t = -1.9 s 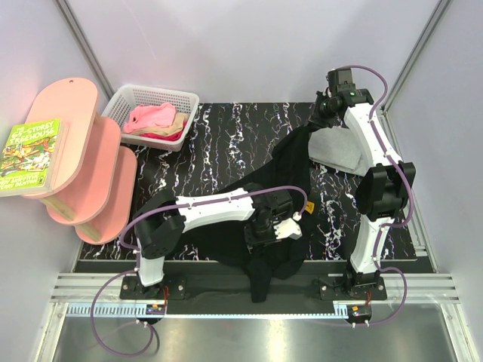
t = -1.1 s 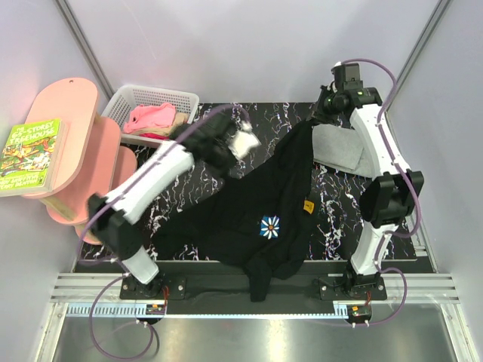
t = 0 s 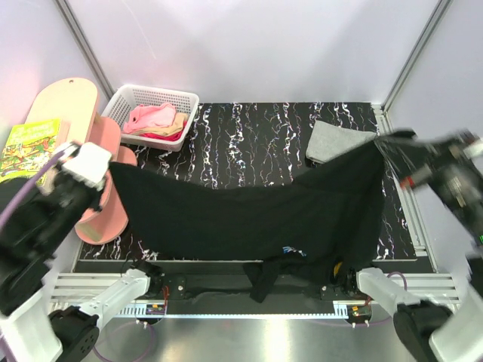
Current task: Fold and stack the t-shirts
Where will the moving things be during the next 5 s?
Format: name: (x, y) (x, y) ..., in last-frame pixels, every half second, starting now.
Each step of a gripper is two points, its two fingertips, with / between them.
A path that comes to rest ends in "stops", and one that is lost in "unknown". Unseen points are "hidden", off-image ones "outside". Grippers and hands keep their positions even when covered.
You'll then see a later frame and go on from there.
black t-shirt with daisy print: (258, 216) (240, 196) (239, 193) (239, 193) (238, 196) (237, 205) (237, 210) (237, 210) (237, 210) (236, 212) (233, 216)
robot's left gripper: (109, 162)/(109, 162) (145, 130)/(145, 130) (153, 130)/(153, 130) (153, 124)/(153, 124) (157, 126)/(157, 126) (156, 152)/(156, 152) (158, 174)/(158, 174) (154, 152)/(165, 162) (182, 166)/(188, 172) (172, 173)/(177, 178) (163, 185)/(168, 189)
robot's right gripper: (379, 133)/(379, 133) (330, 104)/(330, 104) (318, 114)/(318, 114) (318, 113)/(318, 113) (319, 125)/(319, 125) (314, 163)/(314, 163) (304, 202)/(309, 206) (307, 168)/(311, 170) (311, 174)/(317, 177) (301, 183)/(304, 185) (303, 187)/(306, 190)

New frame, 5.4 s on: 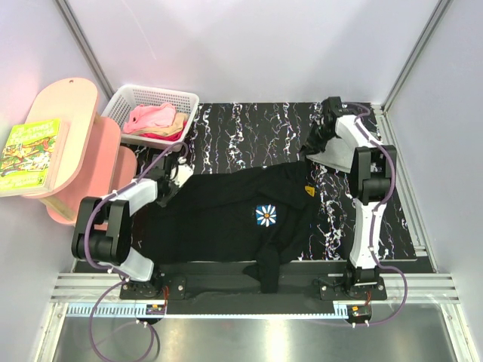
robot's left gripper: (158, 196)/(163, 201) (164, 165)/(170, 170) (211, 163)/(216, 168) (216, 182)/(220, 186) stops
robot's right gripper: (299, 153)/(302, 155) (291, 166)/(301, 169) (288, 186)/(296, 188) (284, 198)/(290, 199) (275, 206)/(285, 207) (273, 182)/(283, 182) (282, 180)/(289, 181) (282, 185)/(282, 185) (276, 200)/(279, 200) (279, 191)/(290, 192) (282, 197)/(291, 198)

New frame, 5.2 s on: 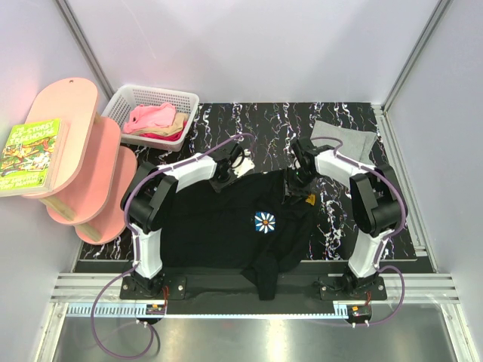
robot's right gripper: (283, 203)/(291, 204) (275, 205)/(282, 207) (279, 211)/(286, 213) (283, 204)/(289, 205) (280, 210)/(286, 212) (284, 220)/(294, 223) (288, 207)/(298, 209) (295, 216)/(296, 216) (286, 214)/(286, 215) (282, 242)/(287, 244) (276, 197)/(283, 198)

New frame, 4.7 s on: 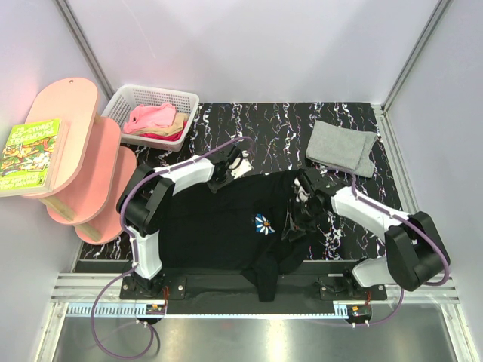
black t-shirt with daisy print: (231, 225) (231, 225) (231, 225) (231, 225) (231, 225) (231, 225) (231, 225) (232, 224) (236, 216) (239, 209) (239, 209)
robot's left gripper: (211, 183)/(214, 188) (211, 183)/(213, 188) (211, 183)/(213, 188) (210, 182)/(213, 187) (209, 182)/(212, 186) (194, 181)/(197, 185) (156, 199)/(160, 202) (155, 195)/(159, 198) (171, 183)/(174, 186) (167, 174)/(172, 177) (165, 199)/(169, 204)
robot's right gripper: (283, 237)/(289, 239) (282, 192)/(287, 193) (284, 207)/(288, 207) (282, 221)/(286, 222) (272, 236)/(277, 238) (286, 183)/(292, 186) (285, 192)/(289, 194) (289, 192)/(293, 195) (299, 161)/(305, 166) (277, 163)/(301, 166) (275, 243)/(301, 243)

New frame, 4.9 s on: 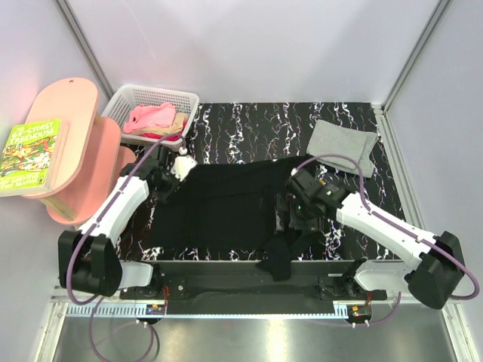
black t-shirt with daisy print: (239, 209) (239, 209) (239, 209) (239, 209) (239, 209) (241, 207) (246, 212) (250, 213) (252, 211) (250, 207) (249, 206)
robot's left gripper: (165, 193)/(169, 198) (165, 205)/(170, 209) (158, 226)/(162, 232) (155, 232)/(160, 239) (158, 238)/(159, 240) (160, 227)/(160, 227) (158, 225)/(158, 225) (157, 219)/(157, 219) (163, 197)/(163, 197) (166, 189)/(166, 189) (157, 174)/(169, 190)
robot's right gripper: (277, 230)/(303, 231) (268, 277)/(294, 272) (268, 278)/(294, 274) (269, 277)/(294, 273) (272, 275)/(290, 271) (278, 267)/(279, 267) (288, 266)/(288, 266) (288, 263)/(289, 263) (296, 236)/(296, 236) (297, 220)/(298, 220) (294, 210)/(294, 210)

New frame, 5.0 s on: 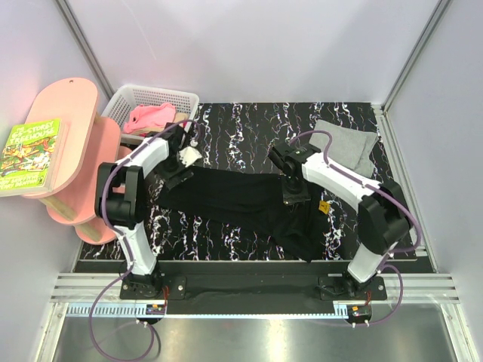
black t-shirt with daisy print: (249, 206) (249, 206) (249, 206) (249, 206) (249, 206) (249, 206) (250, 205) (253, 199) stops
robot's left gripper: (157, 174)/(169, 190) (180, 175)/(189, 194) (181, 192)/(189, 209) (174, 192)/(183, 207) (171, 189)/(180, 204) (170, 188)/(180, 203) (169, 188)/(178, 202) (165, 191)/(175, 205) (164, 193)/(174, 208) (172, 193)/(182, 209) (174, 193)/(184, 207)
robot's right gripper: (294, 210)/(294, 210) (295, 207)/(295, 207) (285, 186)/(309, 188) (273, 214)/(297, 216) (270, 227)/(295, 228) (286, 228)/(287, 228) (306, 216)/(307, 216) (305, 191)/(330, 194) (277, 172)/(302, 176) (239, 195)/(262, 196) (240, 207)/(263, 206)

